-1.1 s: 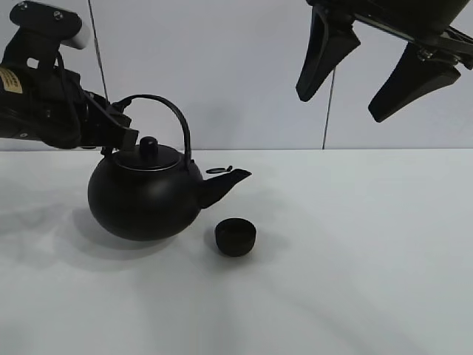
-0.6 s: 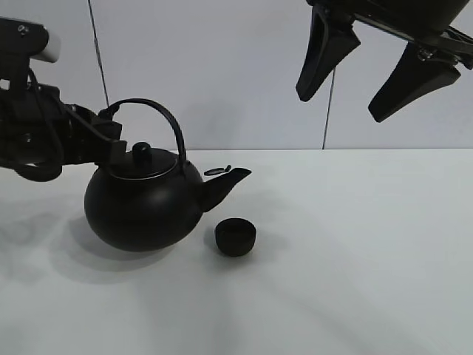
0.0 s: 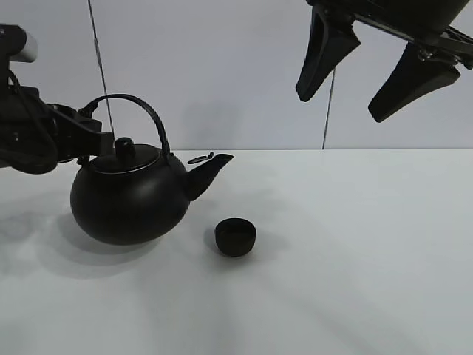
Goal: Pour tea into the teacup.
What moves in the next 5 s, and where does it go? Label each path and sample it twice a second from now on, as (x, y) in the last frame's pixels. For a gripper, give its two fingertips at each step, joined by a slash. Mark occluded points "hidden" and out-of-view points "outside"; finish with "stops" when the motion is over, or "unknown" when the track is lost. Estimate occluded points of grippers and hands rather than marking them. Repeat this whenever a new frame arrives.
black teapot: (135, 187) (120, 205) (116, 209) (112, 217) (108, 223) (107, 227) (106, 232) (107, 235) stops
left gripper: (112, 143)/(101, 126) (96, 164)/(86, 143) (93, 169)/(83, 147) (89, 179)/(79, 155) (86, 188)/(77, 160) (85, 193)/(76, 164) (83, 199)/(76, 168) (83, 202)/(76, 171) (83, 204)/(77, 173) (80, 211)/(80, 179) (64, 220)/(71, 186)

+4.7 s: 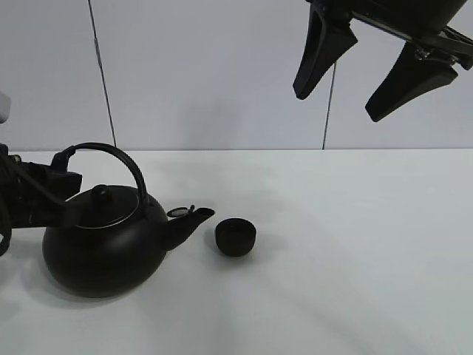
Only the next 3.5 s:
left gripper: (78, 214)/(81, 182) (56, 224)/(66, 189) (46, 209)/(65, 179) (68, 130)/(80, 112) (75, 77)/(96, 68) (76, 67)/(114, 56) (106, 113)/(145, 94) (117, 95)/(159, 70)

